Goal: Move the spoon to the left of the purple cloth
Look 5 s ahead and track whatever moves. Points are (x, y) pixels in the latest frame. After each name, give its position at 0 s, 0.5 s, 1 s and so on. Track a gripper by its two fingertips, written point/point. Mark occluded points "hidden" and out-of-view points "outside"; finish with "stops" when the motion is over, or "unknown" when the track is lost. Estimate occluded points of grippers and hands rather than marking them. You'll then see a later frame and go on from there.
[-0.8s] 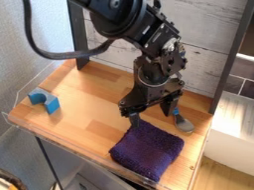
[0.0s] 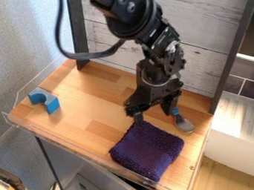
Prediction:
blue-handled metal spoon: (178, 115) (178, 115) (178, 115) (179, 114) (180, 114) (163, 102) (123, 103) (94, 117) (90, 126) (91, 131) (91, 131)
black robot gripper: (139, 125)/(168, 115) (152, 118)/(177, 107) (161, 113)/(184, 103) (166, 109)/(183, 102) (166, 109)/(177, 104) (148, 97)/(160, 92) (108, 100)/(120, 94) (78, 114)/(90, 107) (75, 124)/(87, 116) (76, 129)/(90, 118) (76, 126)/(96, 111)

